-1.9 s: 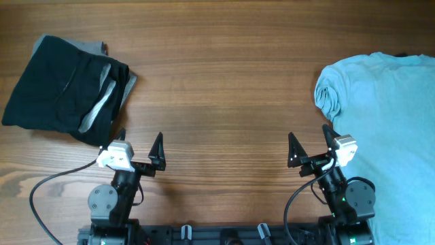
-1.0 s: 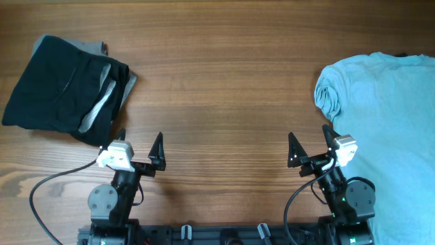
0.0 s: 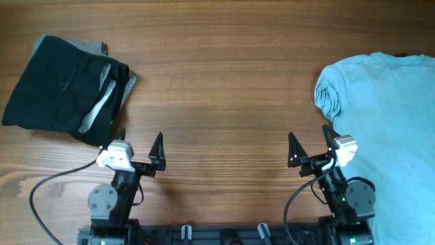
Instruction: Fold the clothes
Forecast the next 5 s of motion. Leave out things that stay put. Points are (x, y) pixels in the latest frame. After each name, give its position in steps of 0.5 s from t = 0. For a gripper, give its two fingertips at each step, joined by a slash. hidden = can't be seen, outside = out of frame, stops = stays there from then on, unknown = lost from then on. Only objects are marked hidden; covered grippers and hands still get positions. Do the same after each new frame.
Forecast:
robot's left gripper: (125, 129)/(159, 133) (125, 129)/(159, 133) (130, 126)/(163, 133) (121, 121)/(156, 126) (119, 91)/(154, 85) (127, 82)/(161, 77) (131, 90)/(163, 84) (117, 88)/(155, 84) (122, 90)/(159, 87) (129, 92)/(165, 89) (133, 93)/(167, 90)
robot's right gripper: (291, 134)/(324, 126) (291, 134)/(324, 126) (289, 135)/(320, 126) (287, 134)/(318, 122) (278, 105)/(310, 104) (290, 80)/(321, 88) (308, 72)/(334, 83) (312, 46)/(346, 51) (302, 63)/(333, 69) (300, 65)/(328, 73) (319, 73)/(342, 84)

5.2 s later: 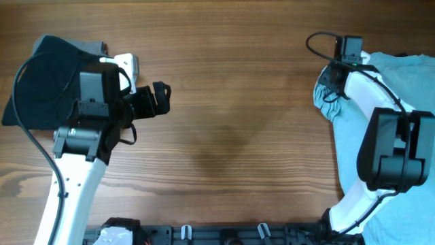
light blue t-shirt: (393, 143) (393, 143) (392, 143) (394, 142) (399, 141) (385, 137) (305, 124) (285, 129) (283, 128) (281, 127) (243, 123)
robot's left gripper: (135, 94)/(168, 90) (136, 95)/(170, 90) (136, 95)/(170, 90) (136, 95)/(170, 90) (136, 95)/(170, 90) (135, 93)/(169, 89) (123, 86)/(158, 80) (148, 70)/(183, 76) (200, 80)/(220, 89) (207, 92)/(207, 92) (129, 82)/(133, 81)
robot's right gripper: (331, 79)/(344, 87) (324, 77)/(331, 82) (321, 89)/(329, 93) (324, 89)/(325, 89) (384, 54)/(385, 54) (364, 41)/(366, 41) (171, 123)/(189, 106) (232, 86)/(262, 85) (287, 86)/(318, 96) (291, 86)/(323, 97) (299, 96)/(333, 109)

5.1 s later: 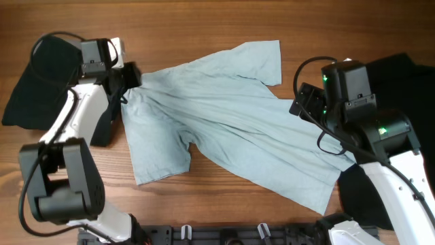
light blue t-shirt: (234, 122) (231, 122) (229, 121) (226, 120) (219, 117) (211, 114) (210, 113) (210, 113) (215, 110) (243, 94) (260, 84)
robot's left gripper: (128, 75)/(141, 73) (203, 54)/(220, 63) (209, 68)/(218, 73) (157, 47)/(157, 47) (133, 15)/(152, 13) (130, 71)/(154, 65) (129, 76)/(157, 68) (129, 78)/(158, 69) (127, 78)/(156, 70) (126, 79)/(156, 70) (141, 108)/(168, 103)
robot's right gripper: (298, 96)/(332, 109) (298, 95)/(332, 108) (298, 95)/(332, 108) (297, 96)/(331, 109) (331, 89)/(339, 94) (341, 100)/(341, 100) (376, 95)/(386, 105) (307, 100)/(324, 107) (312, 100)/(312, 100) outside (348, 37)/(372, 56)

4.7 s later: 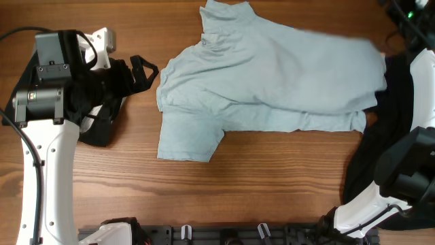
light blue t-shirt: (260, 84) (259, 84) (258, 84) (254, 88) (254, 88) (254, 89) (255, 89) (255, 89) (253, 90) (253, 95) (252, 100)
robot's left gripper: (126, 81)/(157, 72) (155, 129)/(180, 126) (167, 138)/(167, 138) (119, 142)/(119, 142) (143, 138)/(160, 132) (146, 139)/(168, 133) (144, 136)/(167, 131) (155, 138)/(164, 136) (138, 133)/(138, 133) (128, 133)/(128, 133) (124, 133)/(124, 133)
robot's right gripper: outside/(405, 18) (327, 50)/(352, 67) (318, 61)/(345, 77) (313, 108)/(340, 125) (348, 129)/(356, 137) (349, 126)/(358, 136) (352, 137)/(353, 137) (357, 123)/(357, 123) (352, 134)/(352, 135) (367, 143)/(367, 143) (369, 158)/(370, 159)

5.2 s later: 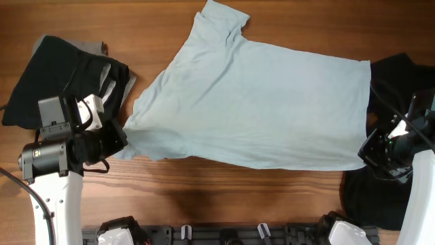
light blue t-shirt: (252, 101) (264, 96) (265, 96) (265, 96) (265, 96) (265, 95) (264, 93) (263, 93) (261, 93) (259, 92) (254, 96)
robot's left gripper: (125, 136)/(125, 136) (154, 97)/(154, 97) (163, 87)/(163, 87) (163, 92)/(163, 92) (162, 92)/(163, 92) (163, 92)/(163, 92) (153, 123)/(169, 119) (146, 133)/(164, 128) (142, 123)/(153, 120) (135, 108)/(135, 108) (130, 130)/(130, 130)
robot's right gripper: (366, 161)/(367, 161) (373, 144)/(377, 146) (356, 136)/(372, 148) (338, 153)/(352, 168) (338, 158)/(347, 167) (346, 150)/(346, 150) (352, 141)/(353, 141) (352, 142)/(352, 142) (352, 142)/(352, 142) (360, 143)/(361, 143) (377, 144)/(377, 145)

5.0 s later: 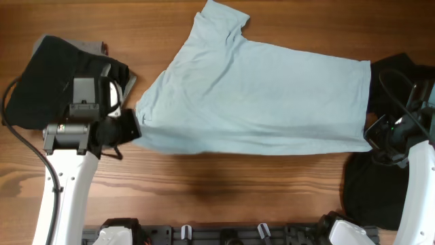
light blue t-shirt: (254, 96) (254, 94) (259, 88) (260, 86) (260, 85) (260, 84) (261, 84) (262, 84) (249, 87) (232, 91) (232, 91)
robot's left gripper: (130, 130)/(130, 130) (137, 95)/(137, 95) (166, 66)/(166, 66) (169, 59)/(169, 59) (165, 57)/(165, 57) (159, 53)/(160, 52) (149, 80)/(170, 76) (148, 113)/(174, 111) (131, 127)/(131, 127) (123, 131)/(123, 131) (123, 130)/(123, 130)
robot's right gripper: (377, 144)/(377, 145) (380, 139)/(380, 139) (388, 139)/(388, 139) (391, 134)/(392, 134) (376, 143)/(376, 143) (375, 109)/(375, 109) (363, 99)/(375, 111) (359, 108)/(374, 124) (351, 119)/(366, 134) (315, 102)/(329, 110) (319, 107)/(319, 107)

